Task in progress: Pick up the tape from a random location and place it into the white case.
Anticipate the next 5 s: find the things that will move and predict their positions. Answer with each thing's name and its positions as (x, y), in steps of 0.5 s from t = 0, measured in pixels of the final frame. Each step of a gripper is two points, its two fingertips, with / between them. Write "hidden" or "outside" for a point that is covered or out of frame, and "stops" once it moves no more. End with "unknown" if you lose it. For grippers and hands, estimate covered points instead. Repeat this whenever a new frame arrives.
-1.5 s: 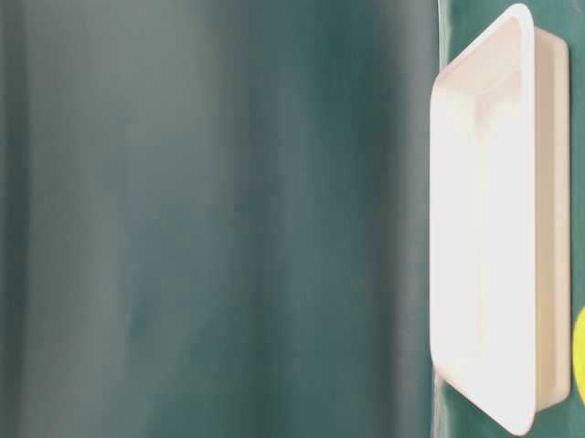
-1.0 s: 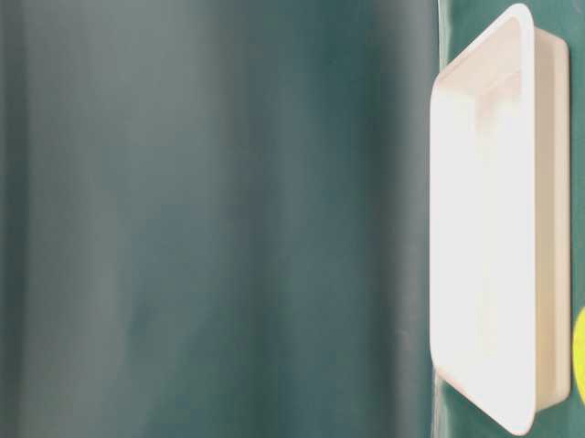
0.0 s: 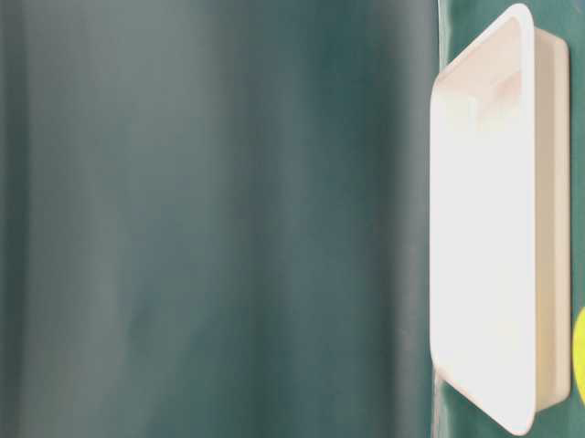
left gripper: outside outside outside outside (115, 310)/(50, 420) (148, 260)/(93, 355) (203, 235)/(171, 325) (279, 259)/(286, 365) (323, 273)/(352, 387) (321, 272)/(351, 385) (366, 261)/(421, 375)

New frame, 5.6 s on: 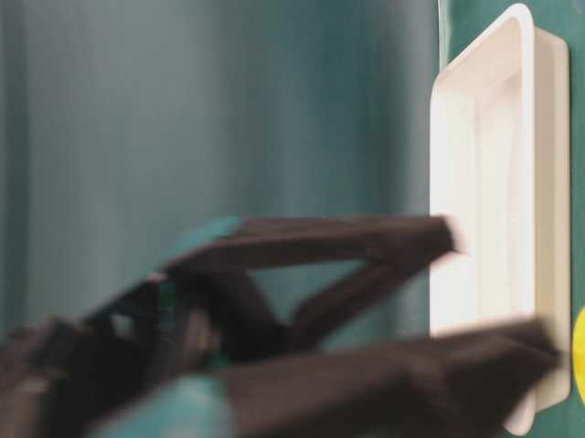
red tape roll: hidden hidden hidden hidden hidden hidden hidden (226, 278) (115, 290) (45, 298) (45, 299)
left gripper: (455, 242)/(559, 358) outside outside outside outside outside outside (251, 297)/(263, 347) (133, 307)/(119, 366) (58, 315)/(29, 378) (58, 316)/(29, 380)

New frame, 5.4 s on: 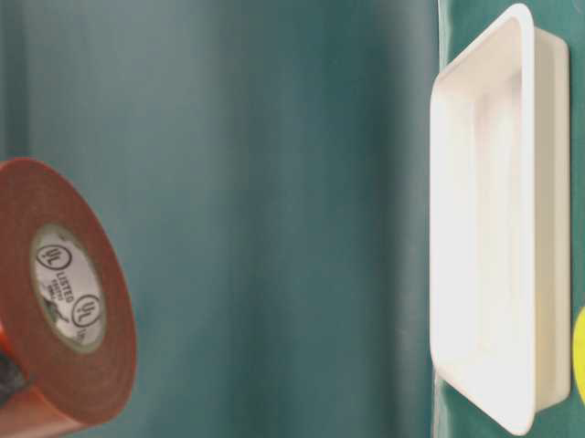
red tape roll: (45, 299) (121, 276) (196, 253) (230, 241) (238, 238) (258, 235) (295, 234) (334, 234) (440, 234) (464, 235) (492, 235)
left gripper: (58, 318)/(28, 381) (132, 282)/(116, 319) (205, 246)/(204, 258) (239, 229)/(243, 230) (246, 225)/(250, 225) (267, 222)/(271, 221) (306, 222)/(309, 220) (347, 222)/(351, 218) (456, 224)/(465, 220) (481, 226)/(491, 222) (480, 228)/(499, 218)

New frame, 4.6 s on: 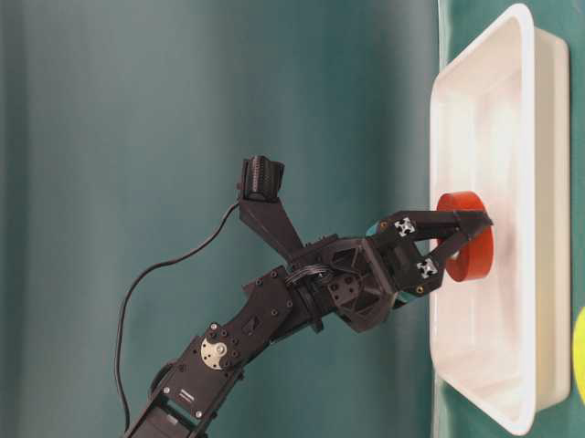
red tape roll: (465, 235) (498, 235) stops
left gripper: (483, 226)/(493, 223) (479, 228)/(500, 217) (398, 226)/(417, 209) (317, 223)/(332, 202) (288, 208)/(296, 196) (283, 209)/(290, 213) (256, 248)/(264, 255) outside outside outside outside

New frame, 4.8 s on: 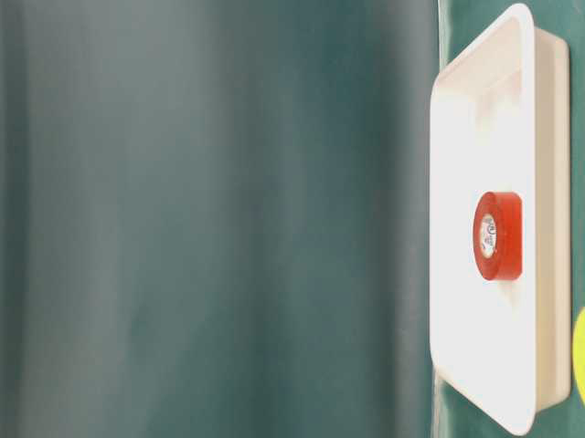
right gripper: outside outside (259, 13)/(270, 0) (245, 117)/(262, 73) (264, 225)/(287, 187) (322, 245)/(351, 214) (395, 223)/(440, 189) (394, 225)/(439, 192) (394, 225)/(439, 192) (473, 231)/(523, 199) (581, 236)/(583, 201)

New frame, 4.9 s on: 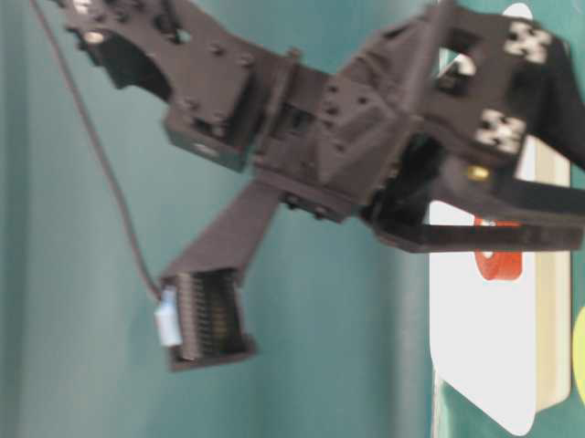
white tape roll: hidden hidden hidden hidden hidden (475, 251) (298, 210) (220, 198) (221, 197) (220, 197) (224, 205)
right gripper: (581, 236)/(583, 201) outside outside outside outside (483, 256)/(523, 242) (309, 211)/(329, 195) (230, 197)/(245, 182) (231, 197)/(245, 182) (230, 197)/(245, 182) (236, 207)/(246, 198)

